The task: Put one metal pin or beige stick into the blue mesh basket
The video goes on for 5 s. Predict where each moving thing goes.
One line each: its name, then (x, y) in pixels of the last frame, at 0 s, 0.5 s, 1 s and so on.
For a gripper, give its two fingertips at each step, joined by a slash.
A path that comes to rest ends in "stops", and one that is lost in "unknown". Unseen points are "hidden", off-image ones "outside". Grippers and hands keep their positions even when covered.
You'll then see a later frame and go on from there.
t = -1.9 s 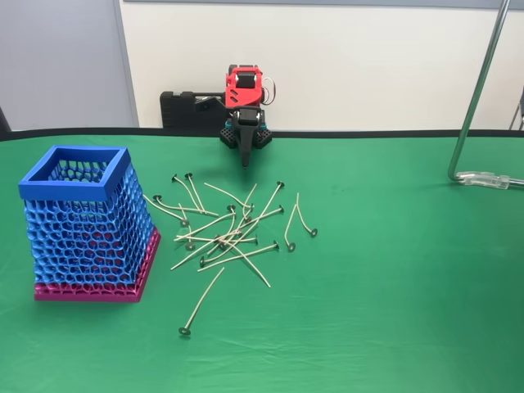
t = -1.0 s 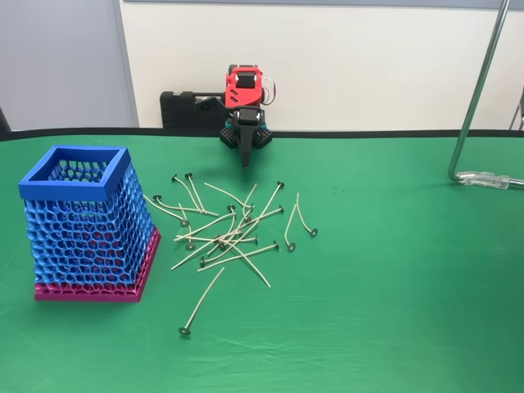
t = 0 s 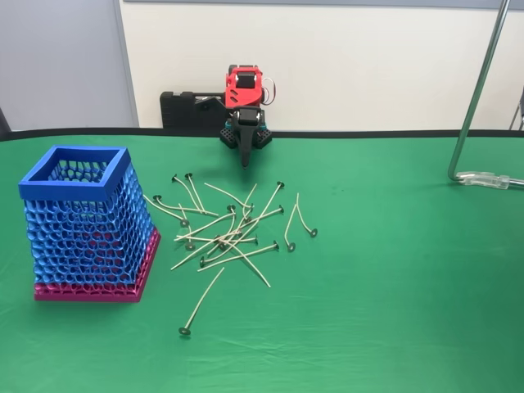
gripper: (244, 169)/(244, 169) (244, 169)/(244, 169) (244, 169)/(244, 169) (244, 169)/(244, 169) (244, 169)/(244, 169) (244, 169)/(244, 169) (244, 169)/(244, 169) (244, 169)/(244, 169) (242, 156)/(242, 156) (248, 140)/(248, 140) (254, 144)/(254, 144)

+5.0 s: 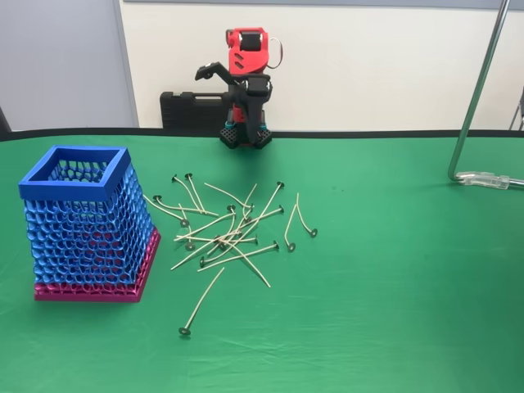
gripper: (254, 144)/(254, 144) (259, 159)/(259, 159) (246, 167)/(246, 167) (248, 173)/(248, 173) (250, 180)/(250, 180) (250, 186)/(256, 187) (246, 191)/(253, 193) (247, 198)/(254, 199) (248, 200)/(255, 201) (245, 203)/(252, 204) (245, 204)/(252, 205)

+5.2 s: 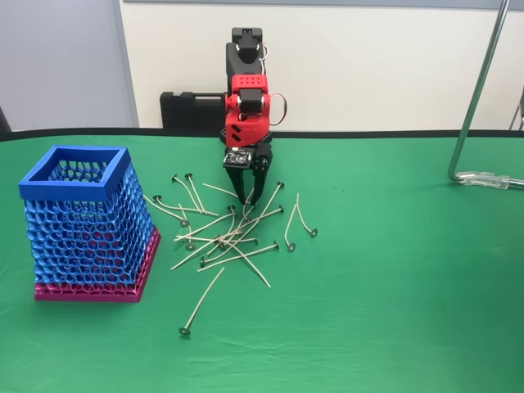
beige wick with metal tab: (228, 193) (228, 193) (228, 193) (228, 193) (227, 193) (228, 191) (233, 186) (240, 189) (245, 203) stops
gripper: (245, 205)/(252, 206) (250, 204)/(258, 206) (254, 202)/(264, 204) (254, 202)/(264, 203) (253, 202)/(255, 202) (253, 203)/(253, 203) (255, 190)/(255, 190) (258, 161)/(258, 161) (241, 141)/(241, 141) (240, 144)/(240, 144) (214, 128)/(214, 128)

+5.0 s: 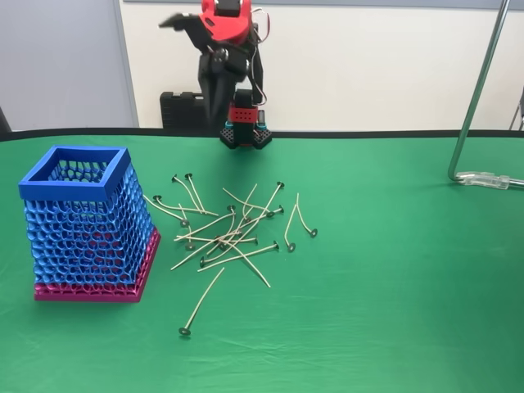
beige wick with metal tab: (227, 233) (227, 233) (227, 233) (227, 233) (227, 233) (227, 233) (227, 233) (227, 233) (214, 224) (216, 210) (216, 179)
beige wick with metal tab: (205, 246) (205, 246) (205, 246) (205, 246) (205, 246) (205, 246) (205, 246) (205, 246) (197, 231) (201, 216) (207, 191)
beige wick with metal tab: (246, 259) (246, 259) (246, 259) (246, 259) (246, 259) (246, 259) (246, 259) (246, 259) (233, 256) (231, 247) (221, 229)
beige wick with metal tab: (205, 227) (205, 227) (205, 227) (205, 227) (205, 227) (205, 227) (205, 227) (205, 227) (202, 229) (206, 224) (213, 219)
gripper: (214, 128)/(214, 128) (160, 101)/(160, 101) (185, 129)/(185, 129) (220, 189)/(223, 190) (228, 200)/(230, 202) (232, 203)/(234, 205) (233, 206)/(234, 208) (231, 207)/(232, 209) (228, 207)/(228, 207) (233, 193)/(233, 193) (231, 177)/(231, 177)

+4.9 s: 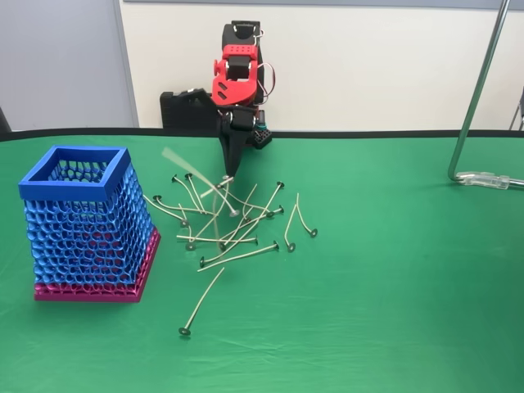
beige wick with metal tab: (217, 187) (211, 149) (175, 111) (116, 84) (61, 72) (44, 82) (61, 96) (69, 181) (61, 235) (53, 269) (44, 302)
beige wick with metal tab: (203, 179) (225, 239) (233, 263) stops
beige wick with metal tab: (216, 223) (240, 257) (249, 270) stops
beige wick with metal tab: (213, 217) (215, 228) (216, 232) stops
gripper: (231, 180)/(231, 180) (223, 164)/(223, 164) (194, 139)/(194, 139) (146, 118)/(146, 118) (95, 110)/(95, 110) (85, 126)/(85, 126) (91, 127)/(91, 127) (83, 116)/(79, 84) (97, 78)/(97, 78) (194, 91)/(194, 91) (243, 153)/(243, 153)

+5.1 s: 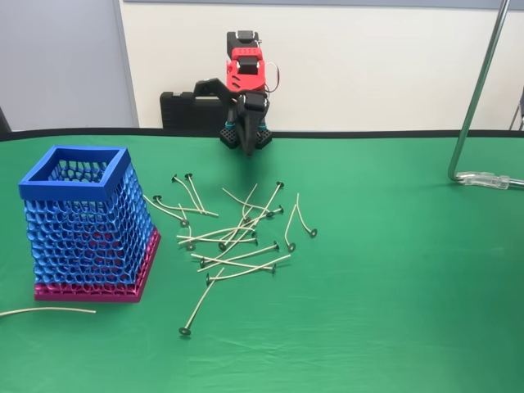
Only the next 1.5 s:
gripper: (250, 158)/(250, 158) (256, 172)/(256, 172) (253, 168)/(253, 168) (252, 168)/(252, 168)

